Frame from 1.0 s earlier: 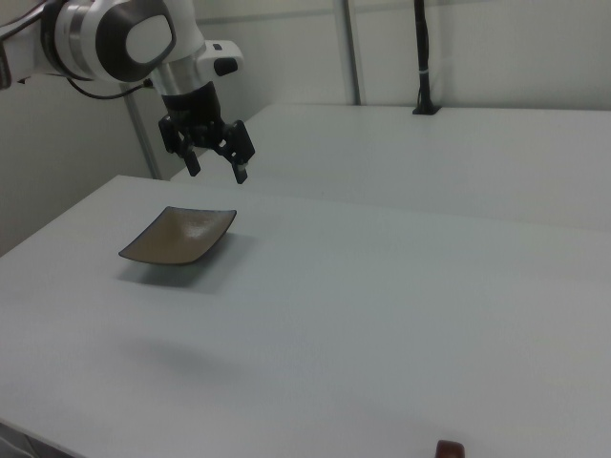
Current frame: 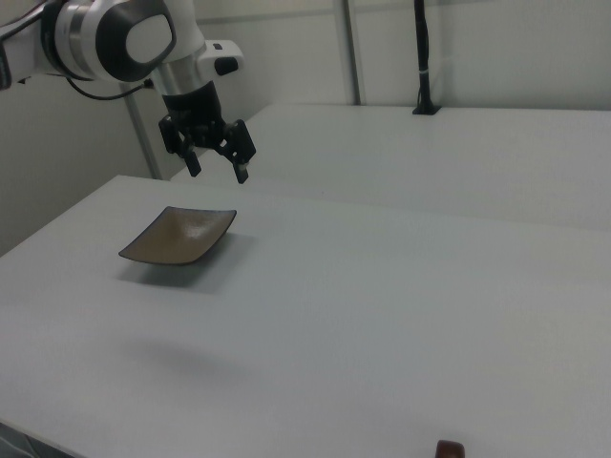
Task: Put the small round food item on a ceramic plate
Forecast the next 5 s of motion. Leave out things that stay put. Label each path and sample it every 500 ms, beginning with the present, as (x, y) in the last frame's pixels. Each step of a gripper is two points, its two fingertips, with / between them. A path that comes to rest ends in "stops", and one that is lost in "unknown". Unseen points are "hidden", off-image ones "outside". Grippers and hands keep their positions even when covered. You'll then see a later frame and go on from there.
small reddish-brown food item: (450, 455) (450, 455) (450, 455) (450, 455) (450, 455) (450, 455) (450, 455) (442, 431) (432, 404) (423, 376) (355, 285)
gripper: (242, 181)/(199, 175) (248, 195)/(198, 194) (301, 210)/(248, 207) (383, 290)/(321, 283) (441, 378)/(376, 367) (467, 437)/(404, 424) outside/(420, 451) outside outside (434, 384)/(427, 384) (369, 283)/(361, 284)

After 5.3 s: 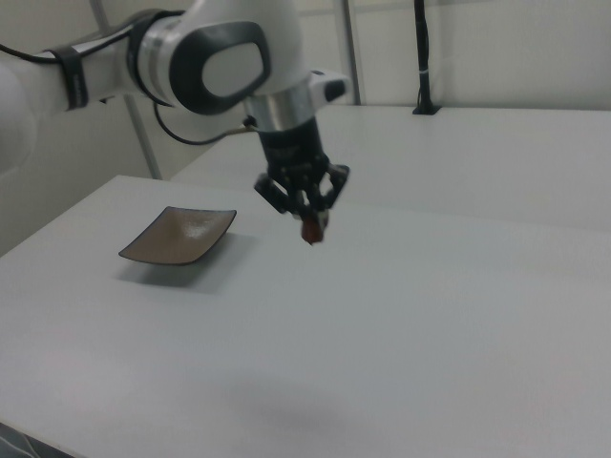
small reddish-brown food item: (312, 228) (268, 212) (224, 196) (185, 185) (179, 211) (174, 237) stops
gripper: (321, 232)/(314, 232) (243, 202)/(237, 202) (201, 195)/(195, 195) (189, 184)/(184, 184) (175, 214)/(171, 214) (178, 236)/(172, 237) (191, 238)/(161, 239) (189, 212)/(154, 214) (191, 169)/(152, 171) (199, 163)/(158, 160) (215, 177)/(172, 169)

